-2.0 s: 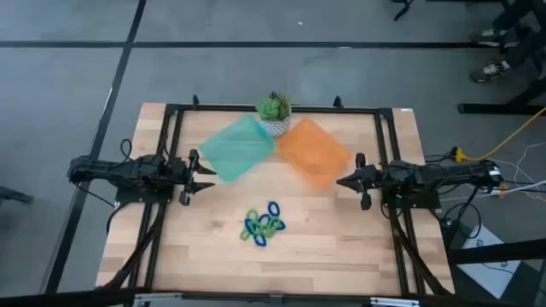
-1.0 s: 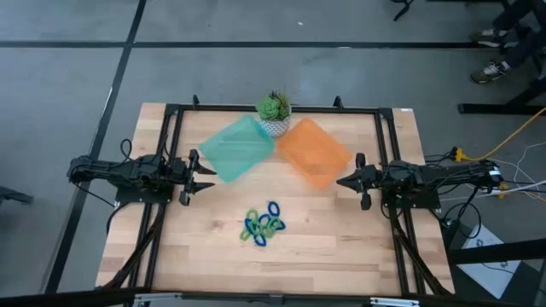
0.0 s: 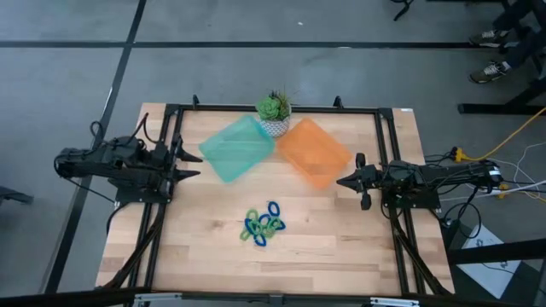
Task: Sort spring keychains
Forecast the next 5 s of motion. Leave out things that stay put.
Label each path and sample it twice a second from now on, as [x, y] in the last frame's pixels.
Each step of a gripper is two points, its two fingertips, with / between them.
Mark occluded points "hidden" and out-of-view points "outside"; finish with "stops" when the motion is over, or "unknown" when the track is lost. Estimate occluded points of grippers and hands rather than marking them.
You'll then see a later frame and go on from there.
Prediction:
robot's left gripper: [204, 162]/[202, 173] [217, 165]/[215, 175] [235, 170]/[234, 181] [240, 170]/[239, 181] [245, 174]/[244, 185] [247, 176]/[245, 186] [246, 204]/[240, 211] [246, 223]/[239, 227] [249, 222]/[242, 225] [249, 224]/[243, 226] [247, 225]/[243, 226]

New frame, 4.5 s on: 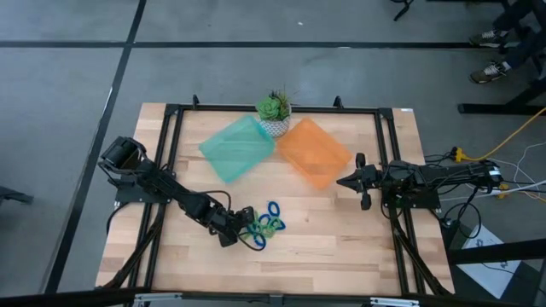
blue spring keychain: [250, 226] [250, 227] [250, 227] [250, 228] [251, 229] [250, 229] [248, 227] [251, 229] [261, 221] [266, 200] [265, 171]
robot's left gripper: [249, 224]/[243, 226] [247, 225]/[243, 226] [250, 225]/[246, 225] [253, 224]/[250, 224] [252, 224]/[250, 225] [248, 228]/[246, 229] [244, 226]/[243, 227] [246, 230]/[245, 232] [264, 227]/[263, 229] [274, 198]/[274, 201] [275, 163]/[275, 166]

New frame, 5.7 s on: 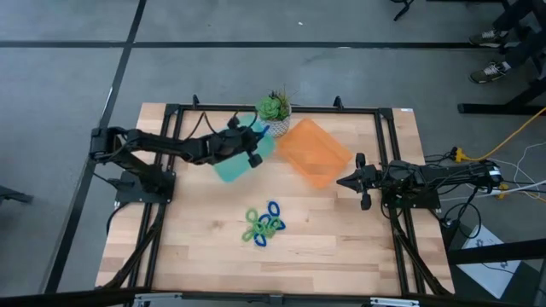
blue spring keychain: [264, 130] [253, 137] hidden hidden hidden hidden [229, 160] hidden [229, 160] stops
robot's left gripper: [262, 134]/[263, 136] [250, 139]/[251, 141] [236, 151]/[237, 153] [227, 155]/[228, 158] [227, 154]/[228, 159] [240, 148]/[241, 153] [264, 164]/[264, 169] [262, 196]/[259, 201] [249, 211]/[246, 217] [249, 209]/[245, 218] [252, 203]/[250, 212]

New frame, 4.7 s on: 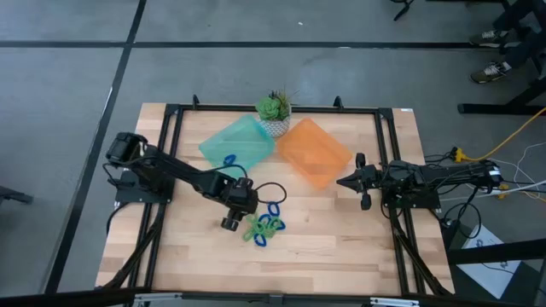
green spring keychain: [252, 216] [252, 216] [252, 216] [252, 216] [253, 215] hidden hidden hidden hidden hidden [304, 137]
robot's left gripper: [249, 205]/[246, 214] [253, 205]/[251, 213] [253, 205]/[251, 213] [253, 207]/[251, 212] [253, 209]/[253, 210] [257, 198]/[257, 199] [269, 179]/[269, 180] [283, 165]/[283, 166] [296, 151]/[296, 152] [299, 134]/[299, 136] [301, 132]/[301, 133]

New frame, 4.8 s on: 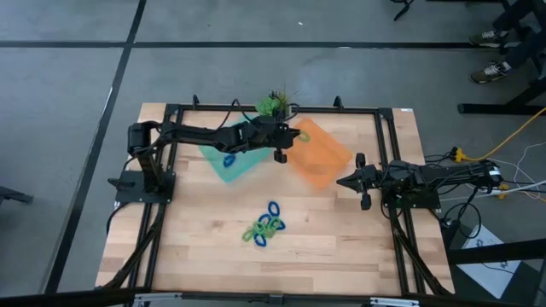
green spring keychain: [303, 136] [305, 139] [304, 142] [300, 144] [299, 148] hidden hidden hidden [293, 154] stops
robot's left gripper: [300, 131]/[300, 132] [303, 135]/[303, 136] [301, 139]/[301, 140] [302, 138]/[301, 141] [302, 139]/[301, 145] [302, 143]/[301, 150] [298, 154]/[295, 161] [294, 173]/[290, 180] [269, 208]/[264, 214] [252, 231]/[247, 236] [242, 237]/[238, 242]

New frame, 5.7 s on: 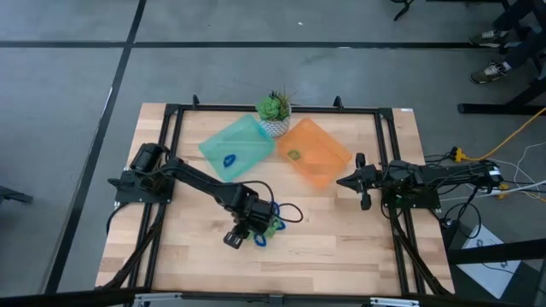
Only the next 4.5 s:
robot's left gripper: [251, 230]/[247, 236] [257, 230]/[253, 236] [259, 229]/[254, 235] [258, 229]/[254, 234] [257, 230]/[256, 231] [256, 224]/[255, 224] [254, 213]/[254, 214] [256, 195]/[256, 196] [265, 178]/[264, 180] [277, 159]/[277, 160]

